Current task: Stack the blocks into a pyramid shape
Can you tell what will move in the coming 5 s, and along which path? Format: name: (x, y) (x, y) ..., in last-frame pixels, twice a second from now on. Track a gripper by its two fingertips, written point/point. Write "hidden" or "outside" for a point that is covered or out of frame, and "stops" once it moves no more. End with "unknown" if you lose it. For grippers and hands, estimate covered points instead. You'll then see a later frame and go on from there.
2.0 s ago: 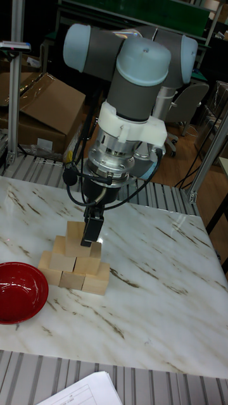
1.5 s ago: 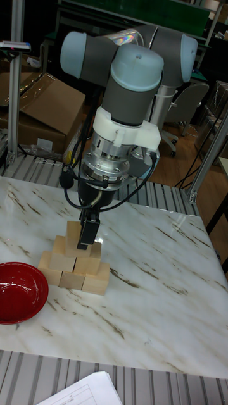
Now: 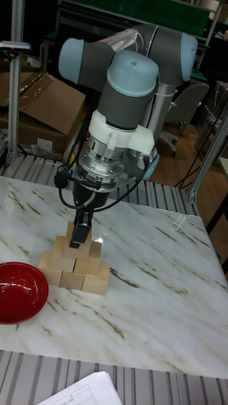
black two-finger gripper: (74, 247)/(78, 231) (73, 246)/(77, 231) (74, 246)/(78, 230) (75, 245)/(79, 230) (75, 246)/(79, 229) (75, 249)/(79, 228) (76, 248)/(80, 227) (76, 245)/(80, 224) (76, 241)/(80, 221) (80, 242)/(85, 221) (97, 243)/(101, 229)

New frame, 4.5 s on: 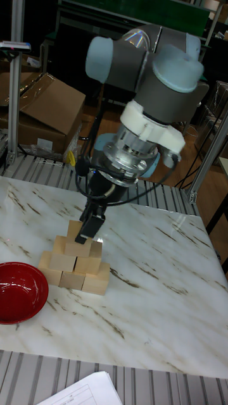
black two-finger gripper: (80, 242)/(85, 221) (97, 243)/(101, 229) (114, 244)/(116, 237) (128, 245)/(129, 243) (144, 252)/(145, 252) (159, 259)/(162, 260) (167, 262)/(170, 262) (174, 263)/(177, 264) (179, 265)/(182, 265) (180, 266)/(183, 266) (180, 266)/(184, 267)

